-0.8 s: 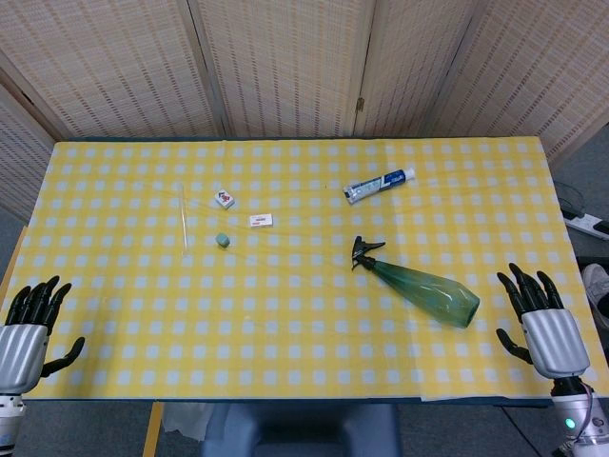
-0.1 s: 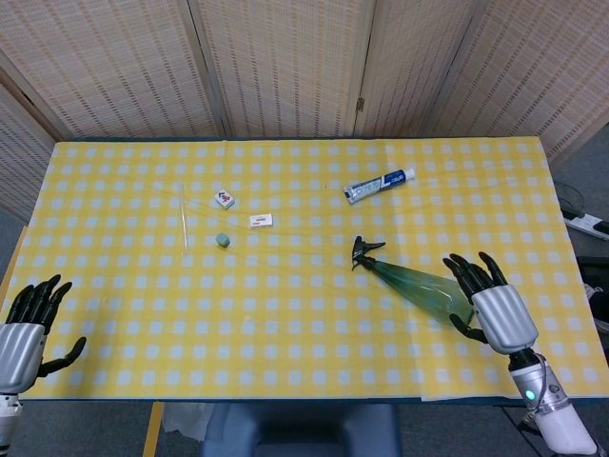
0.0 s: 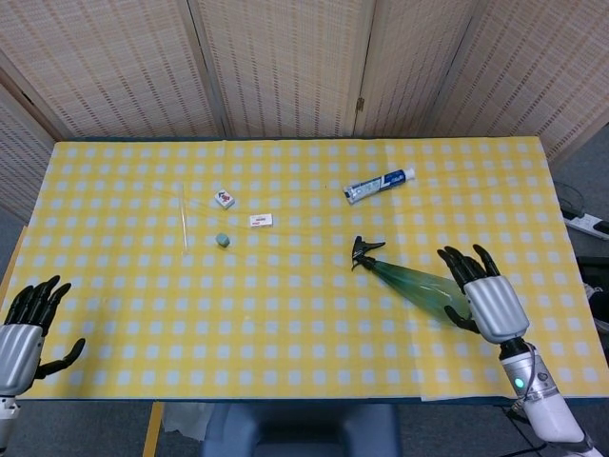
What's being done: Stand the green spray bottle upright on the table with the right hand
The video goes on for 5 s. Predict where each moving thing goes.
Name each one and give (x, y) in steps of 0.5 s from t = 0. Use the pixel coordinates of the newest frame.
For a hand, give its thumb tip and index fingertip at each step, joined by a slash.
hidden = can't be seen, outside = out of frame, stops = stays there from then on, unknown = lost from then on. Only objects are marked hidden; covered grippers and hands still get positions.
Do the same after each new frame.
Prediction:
green spray bottle: (425, 288) (425, 288) (425, 288) (422, 290) (406, 280) (384, 263) (371, 266) (370, 281) (379, 285) (398, 289) (418, 292)
left robot hand: (84, 340)/(70, 284) (74, 345)/(58, 287) (69, 347)/(53, 288) (68, 345)/(52, 287) (68, 344)/(52, 286) (68, 342)/(52, 284) (66, 341)/(49, 284) stops
right robot hand: (446, 308)/(439, 250) (414, 301)/(404, 248) (401, 299)/(391, 249) (395, 298)/(388, 254) (380, 289)/(374, 250) (363, 277)/(359, 240) (361, 282)/(364, 243) (359, 297)/(362, 258) (370, 303)/(378, 263) (391, 307)/(403, 267) (411, 310)/(423, 267)

